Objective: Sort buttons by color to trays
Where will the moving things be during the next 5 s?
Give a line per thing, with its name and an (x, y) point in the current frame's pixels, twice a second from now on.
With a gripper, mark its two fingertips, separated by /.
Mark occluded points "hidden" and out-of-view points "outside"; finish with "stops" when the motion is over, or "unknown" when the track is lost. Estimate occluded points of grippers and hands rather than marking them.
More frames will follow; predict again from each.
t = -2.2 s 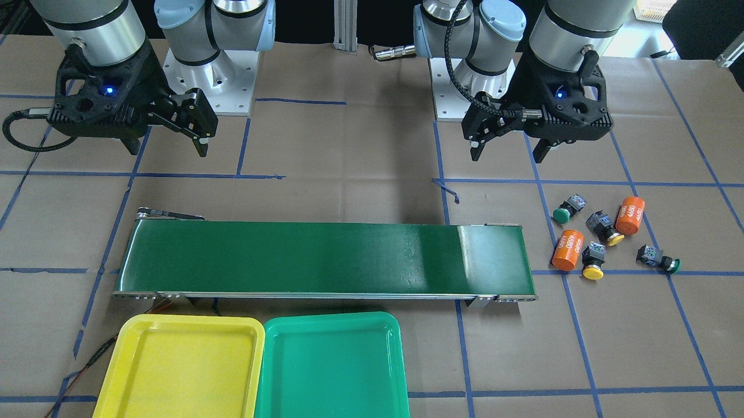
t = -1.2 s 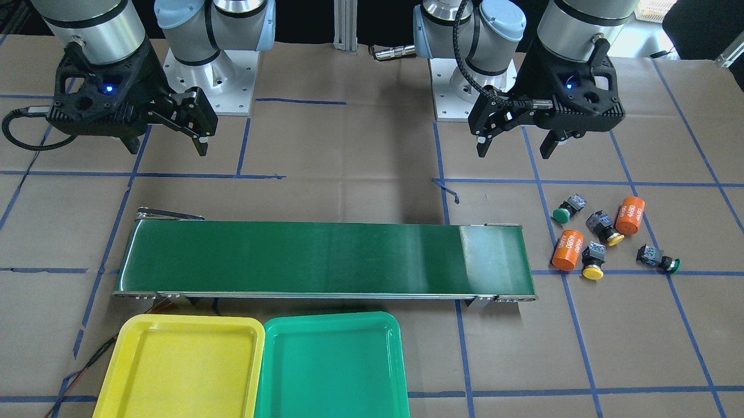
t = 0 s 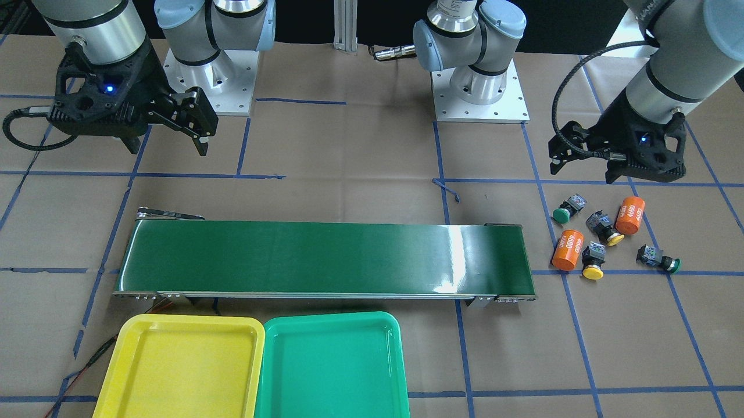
orange cylinder: (567, 250) (567, 250) (567, 250) (567, 250) (567, 250) (562, 248) (553, 245) (544, 242) (527, 242) (510, 242) (492, 243)
robot's left gripper: (603, 180)/(553, 171) (619, 207)/(574, 191) (612, 240)/(573, 217) (594, 261)/(559, 237) (576, 260)/(545, 239) (572, 258)/(551, 244) (580, 258)/(561, 246) (555, 251)/(537, 235) (510, 248)/(501, 228) (497, 249)/(492, 229) (493, 256)/(489, 236)
robot's right gripper: (203, 152)/(140, 150) (203, 152)/(140, 150) (203, 152)/(140, 150) (203, 152)/(140, 150) (203, 152)/(140, 150) (203, 152)/(140, 150) (205, 151)/(143, 152) (217, 143)/(160, 164) (239, 129)/(210, 170) (235, 145)/(223, 188) (234, 148)/(226, 192)

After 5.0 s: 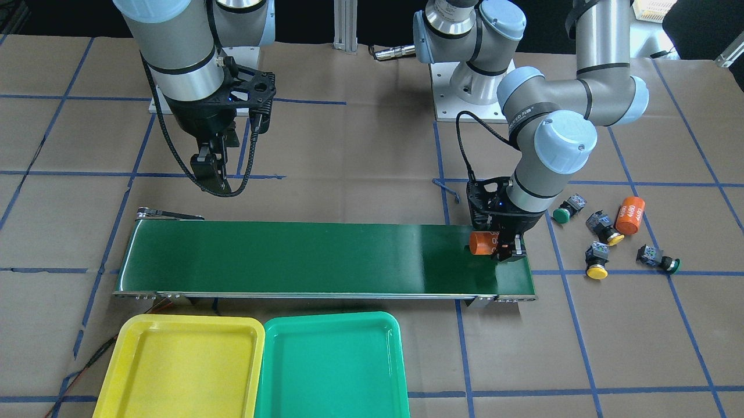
orange cylinder: (491, 243) (473, 248) (451, 249) (426, 247) (404, 246) (380, 246) (357, 246) (333, 245) (308, 245) (284, 245) (259, 244)
yellow push button: (596, 260) (596, 260) (596, 260) (596, 260) (596, 260) (595, 260) (594, 260) (596, 257) (590, 253) (552, 247) (491, 244)
robot's left gripper: (493, 257)/(489, 236) (510, 263)/(500, 227) (585, 261)/(560, 224) (635, 258)/(598, 229) (619, 262)/(582, 240) (609, 262)/(575, 244) (605, 261)/(579, 248) (603, 259)/(587, 251) (603, 252)/(587, 242) (565, 255)/(555, 240) (499, 255)/(496, 238)

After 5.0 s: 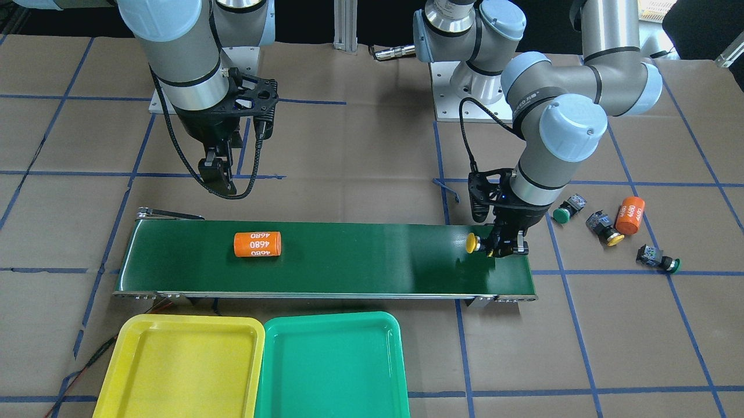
orange cylinder: (257, 244) (231, 243) (205, 243) (180, 242) (154, 242) (127, 242) (89, 250) (75, 250) (77, 241) (79, 234) (80, 230)
yellow push button: (486, 244) (466, 246) (445, 249) (424, 251) (402, 251) (378, 251) (353, 251) (328, 251) (305, 251) (277, 261) (247, 279)
green push button: (568, 209) hidden hidden hidden (568, 209) (568, 209) (570, 210) (564, 220) (552, 236) (529, 245) (498, 249)
robot's left gripper: (497, 254)/(494, 238) (487, 256)/(484, 235) (502, 263)/(494, 225) (578, 244)/(557, 208) (592, 218)/(573, 186) (580, 217)/(562, 187) (574, 219)/(563, 201) (586, 226)/(577, 211) (572, 248)/(565, 231) (517, 254)/(513, 237) (487, 254)/(483, 236)
robot's right gripper: (238, 149)/(231, 192) (239, 149)/(232, 191) (239, 148)/(232, 191) (239, 151)/(232, 193) (242, 158)/(234, 201) (272, 186)/(263, 228) (320, 205)/(311, 244) (324, 214)/(319, 253) (298, 225)/(293, 265) (272, 236)/(268, 264) (244, 248)/(241, 263)

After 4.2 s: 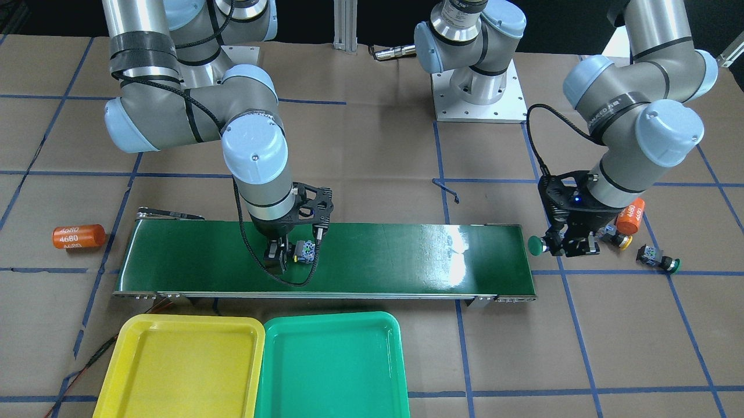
yellow push button: (295, 251) (265, 268) (234, 285) (204, 303) (197, 342) (192, 370) stops
green push button: (548, 243) (516, 247) (485, 250) (454, 254) (430, 253) (406, 252) (382, 251) (359, 251) (335, 250) (312, 249) (289, 251)
robot's left gripper: (553, 253)/(547, 236) (498, 254)/(495, 237) (487, 256)/(482, 234) (514, 263)/(501, 224) (609, 255)/(579, 220) (639, 244)/(609, 210) (617, 229)/(610, 194) (604, 226)/(608, 194) (599, 239)/(603, 209) (602, 240)/(604, 223) (614, 247)/(612, 235)
robot's right gripper: (288, 227)/(282, 267) (265, 241)/(261, 262) (226, 252)/(223, 268) (195, 295)/(191, 312) (187, 339)/(179, 362) (191, 309)/(173, 359) (242, 247)/(226, 294) (307, 210)/(295, 252) (329, 216)/(326, 255) (306, 233)/(310, 271) (273, 244)/(274, 279)

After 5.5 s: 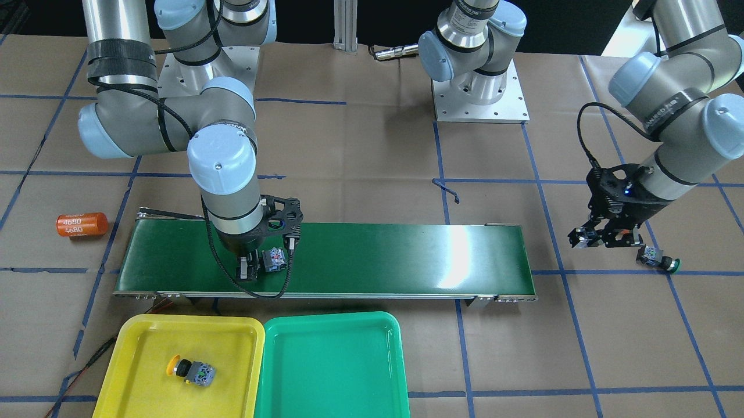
green push button: (266, 260) (276, 290) (285, 319) (295, 349) (298, 345) stops
yellow push button: (589, 238) (550, 241) (511, 245) (472, 248) (449, 248) (426, 248) (403, 248) (379, 248) (356, 247) (333, 247) (310, 247)
orange cylinder: hidden hidden hidden (630, 215) (630, 215) (630, 215) (630, 215) (630, 215) (622, 220) (610, 229) (597, 237)
robot's left gripper: (588, 245)/(583, 232) (528, 247)/(523, 234) (489, 249)/(485, 235) (484, 261)/(478, 235) (547, 265)/(528, 229) (639, 247)/(606, 217) (669, 233)/(633, 211) (649, 227)/(617, 209) (633, 224)/(613, 211) (647, 228)/(628, 215) (609, 245)/(592, 228)
robot's right gripper: (255, 259)/(254, 276) (236, 278)/(233, 297) (262, 329)/(257, 350) (300, 338)/(292, 373) (294, 321)/(281, 373) (277, 256)/(264, 307) (273, 205)/(263, 252) (306, 204)/(304, 248) (320, 212)/(320, 252) (321, 217)/(321, 256) (304, 229)/(301, 268)

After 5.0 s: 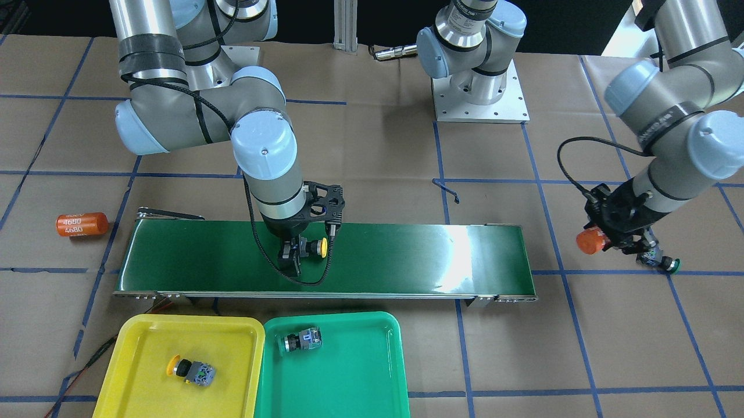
yellow push button: (308, 247) (281, 254) (256, 264) (236, 282) (198, 358) hidden hidden hidden hidden hidden hidden
orange cylinder: (596, 238) (540, 240) (499, 243) (493, 247) (474, 247) (452, 248) (429, 248) (404, 248) (380, 248) (355, 247) (328, 247)
robot's left gripper: (603, 247)/(587, 228) (529, 253)/(520, 231) (499, 253)/(494, 232) (492, 257)/(487, 236) (504, 264)/(493, 226) (590, 265)/(564, 227) (662, 269)/(630, 233) (673, 275)/(654, 238) (659, 272)/(652, 238) (649, 270)/(646, 244) (656, 269)/(652, 253)
robot's right gripper: (301, 230)/(298, 269) (280, 241)/(275, 273) (254, 256)/(252, 270) (232, 278)/(228, 294) (192, 357)/(188, 377) (163, 405)/outside (157, 355)/(141, 417) (191, 256)/(180, 313) (229, 197)/(222, 246) (247, 185)/(238, 231) (250, 185)/(241, 231)

